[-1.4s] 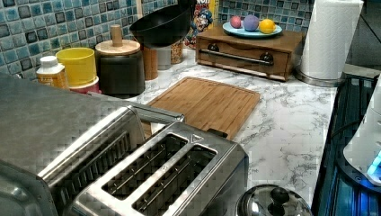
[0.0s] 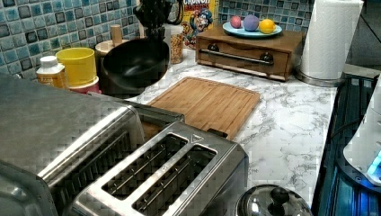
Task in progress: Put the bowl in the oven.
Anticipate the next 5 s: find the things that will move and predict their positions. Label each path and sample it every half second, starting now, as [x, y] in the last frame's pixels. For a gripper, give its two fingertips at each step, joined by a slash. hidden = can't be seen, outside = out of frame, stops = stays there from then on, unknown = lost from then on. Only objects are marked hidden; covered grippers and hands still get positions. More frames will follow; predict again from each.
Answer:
black bowl: [136, 63] [125, 74] [114, 85] [102, 95] hidden hidden hidden hidden hidden hidden hidden
robot gripper: [154, 48]/[158, 46] [144, 60]/[148, 57] [133, 72]/[138, 69] [119, 84]/[123, 81] [103, 109]/[107, 106] [100, 113]/[104, 110] [94, 116]/[98, 114] [89, 117]/[93, 115] [83, 118]/[87, 116] [81, 121]/[86, 120] [87, 124]/[91, 123]

